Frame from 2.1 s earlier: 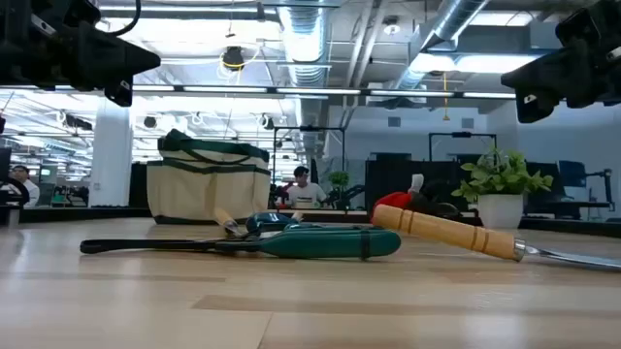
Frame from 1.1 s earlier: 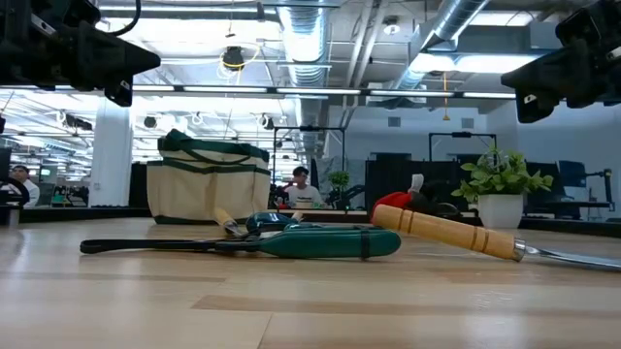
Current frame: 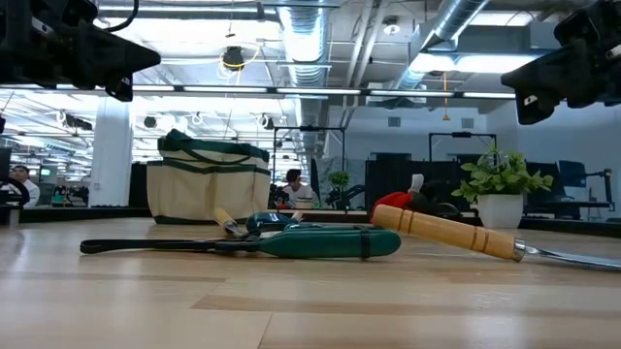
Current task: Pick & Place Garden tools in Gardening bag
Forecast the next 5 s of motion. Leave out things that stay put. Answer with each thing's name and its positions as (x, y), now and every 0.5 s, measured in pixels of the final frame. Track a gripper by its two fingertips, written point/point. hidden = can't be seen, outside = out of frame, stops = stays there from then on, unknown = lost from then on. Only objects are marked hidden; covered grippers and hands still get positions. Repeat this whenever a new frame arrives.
robot's left gripper: (160, 58)/(159, 57) (160, 38)/(159, 37) (156, 16)/(156, 16) (155, 11)/(155, 10) (155, 10)/(155, 10) (200, 37)/(200, 37) (232, 37)/(232, 37) (253, 65)/(253, 65) (274, 121)/(275, 117) (282, 175)/(293, 157) (296, 143)/(304, 133)
robot's right gripper: (501, 80)/(501, 80) (501, 80)/(501, 80) (503, 79)/(503, 79) (503, 79)/(503, 79) (503, 79)/(503, 79) (490, 85)/(490, 85) stops

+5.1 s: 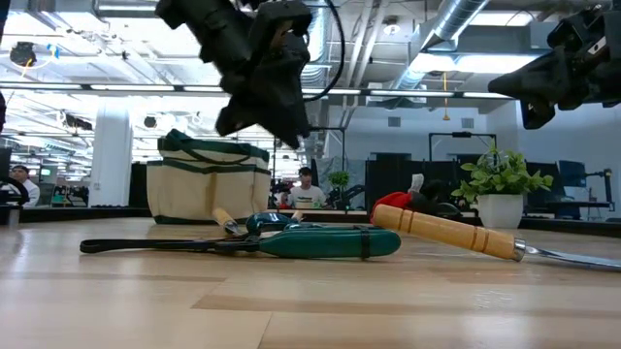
green pruning shears with black strap: (274, 229) (274, 229) (274, 229) (273, 229) (271, 229) (267, 190) (261, 94) (258, 24) (262, 69) (239, 131) (225, 138)
robot's left gripper: (302, 141)/(309, 132) (293, 183)/(301, 178) (288, 202)/(297, 198) (271, 228)/(290, 224) (282, 227)/(292, 225) (288, 223)/(292, 222) (304, 85)/(307, 82) (247, 10)/(249, 10) (251, 77)/(253, 78) (221, 131)/(223, 133) (203, 145)/(204, 146)

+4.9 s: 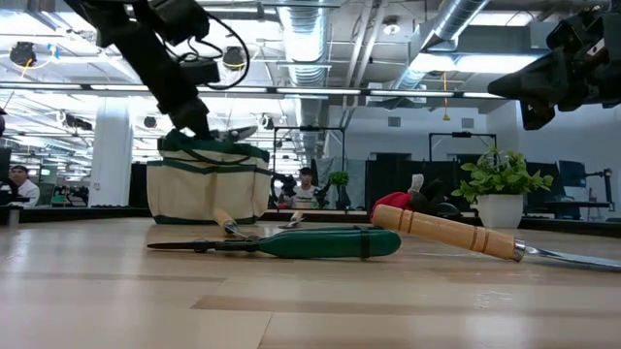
robot's left gripper: (207, 136)/(208, 138) (198, 152)/(200, 154) (199, 153)/(202, 156) (205, 147)/(207, 149) (227, 94)/(227, 94) (236, 81)/(236, 81) (236, 80)/(236, 80) (236, 79)/(236, 79) stops

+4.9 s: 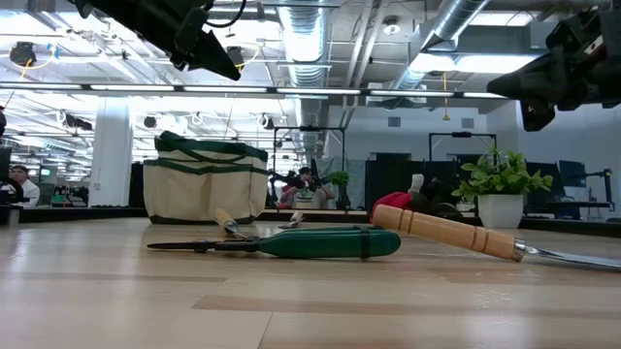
robot's left gripper: (238, 76)/(239, 76) (244, 75)/(244, 75) (261, 101)/(261, 101) (245, 143)/(245, 143) (269, 122)/(269, 123) (278, 94)/(278, 94) (295, 38)/(295, 37) (302, 68)/(302, 68) (260, 53)/(260, 53) (218, 62)/(218, 62) (217, 60)/(217, 60)
robot's right gripper: (487, 87)/(487, 87) (486, 88)/(486, 88) (486, 89)/(486, 89) (486, 90)/(486, 90) (485, 97)/(485, 97) (478, 122)/(478, 122) (478, 121)/(478, 121) (476, 123)/(476, 123) (461, 146)/(461, 146) (443, 160)/(451, 170) (422, 191)/(435, 199)

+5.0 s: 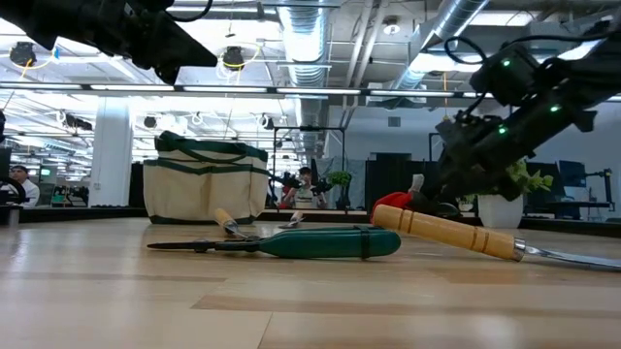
red and black gardening gloves: (414, 207) (409, 208) (376, 164) (343, 121) (310, 77) (306, 75) (306, 73) (308, 71) (310, 69) (307, 56) (266, 83)
robot's left gripper: (217, 60)/(217, 60) (217, 60)/(217, 60) (218, 64)/(218, 64) (217, 68)/(217, 68) (240, 74)/(241, 67) (261, 77)/(263, 47) (271, 78)/(272, 46) (295, 76)/(296, 44) (295, 62)/(296, 56) (290, 49)/(290, 47) (251, 70)/(252, 69)
robot's right gripper: (422, 191)/(435, 199) (412, 207)/(415, 208) (406, 162)/(407, 162) (373, 89)/(373, 89) (332, 65)/(332, 65) (331, 64)/(331, 64) (331, 64)/(331, 64) (331, 63)/(331, 63) (330, 62)/(330, 62) (355, 28)/(354, 37) (401, 78)/(402, 79)

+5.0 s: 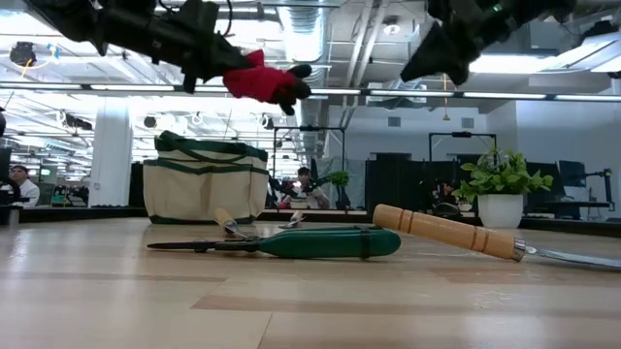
red and black gardening gloves: (266, 83) (241, 96) (217, 130) (208, 143) (213, 135) (218, 138) hidden hidden hidden hidden hidden
robot's left gripper: (251, 70)/(252, 69) (226, 87)/(227, 86) (199, 127)/(201, 126) (194, 139)/(197, 137) (195, 127)/(207, 120) (200, 123)/(213, 116) (192, 141)/(206, 135) (201, 95)/(205, 87) (206, 78)/(206, 78) (206, 72)/(206, 72) (206, 73)/(206, 73)
robot's right gripper: (401, 78)/(402, 79) (425, 102)/(425, 102) (431, 100)/(431, 100) (431, 100)/(431, 100) (432, 100)/(432, 100) (432, 100)/(432, 100) (432, 100)/(432, 100) (432, 100)/(432, 100) (431, 100)/(431, 100) (408, 109)/(408, 109) (372, 119)/(372, 119)

